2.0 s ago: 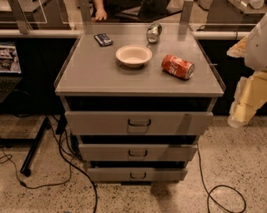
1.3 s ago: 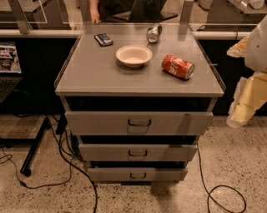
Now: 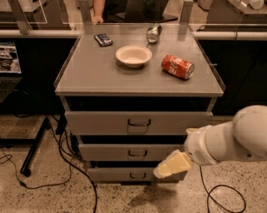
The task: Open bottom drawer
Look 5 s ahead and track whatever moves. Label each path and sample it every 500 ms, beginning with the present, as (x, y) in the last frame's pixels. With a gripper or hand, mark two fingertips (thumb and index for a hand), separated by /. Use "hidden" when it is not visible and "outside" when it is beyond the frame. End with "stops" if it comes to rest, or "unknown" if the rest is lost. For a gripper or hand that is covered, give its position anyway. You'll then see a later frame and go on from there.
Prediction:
robot gripper with yellow fingers: (187, 131)/(156, 173) (183, 127)/(149, 164) (181, 135)/(144, 168) (178, 150)/(139, 180) (173, 171)/(135, 194) (163, 172)/(143, 183) (158, 173)/(152, 176) (156, 177)/(150, 180) (154, 181)/(149, 183) (160, 178)/(156, 180) (166, 172)/(163, 174)
human hand: (103, 22)/(98, 24) (112, 14)/(108, 21) (116, 13)/(112, 20) (117, 15)/(112, 20) (118, 15)/(113, 20) (107, 17)/(104, 21) (85, 21)/(81, 22) (82, 21)/(78, 23) (80, 20)/(74, 23) (81, 24)/(75, 27) (82, 27)/(78, 29)

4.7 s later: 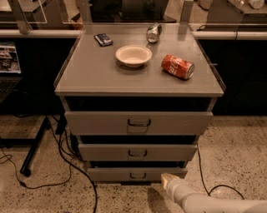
robot gripper with yellow fingers: (165, 174)/(161, 176) (167, 171)/(164, 173) (168, 170)/(165, 171) (171, 167)/(168, 170) (174, 166)/(171, 170) (175, 165)/(171, 169) (175, 164)/(171, 168) (175, 163)/(171, 167) (174, 164)/(171, 168) (174, 165)/(171, 169) (173, 167)/(171, 171)

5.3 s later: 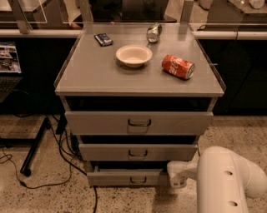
gray drawer with black handle: (138, 176) (138, 177) (138, 177) (138, 179) (138, 180) (138, 181) (138, 181) (138, 182) (139, 184) (139, 189) (139, 191)
robot gripper with yellow fingers: (173, 168)/(171, 172) (173, 170)/(171, 174) (173, 170)/(171, 174) (174, 171)/(172, 175) (175, 172)/(173, 176) (175, 173)/(173, 177) (174, 173)/(173, 177) (173, 177)/(171, 181) (173, 181)/(171, 186) (176, 191)/(174, 195) (179, 197)/(177, 201)

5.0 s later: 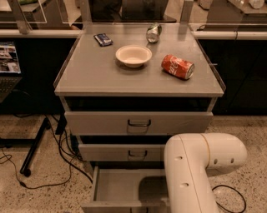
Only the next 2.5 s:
robot gripper with yellow fingers: (179, 197)/(177, 201) (182, 195)/(181, 199) (186, 193)/(185, 197) (188, 191)/(188, 195) (189, 188)/(189, 193) (178, 190)/(188, 194)

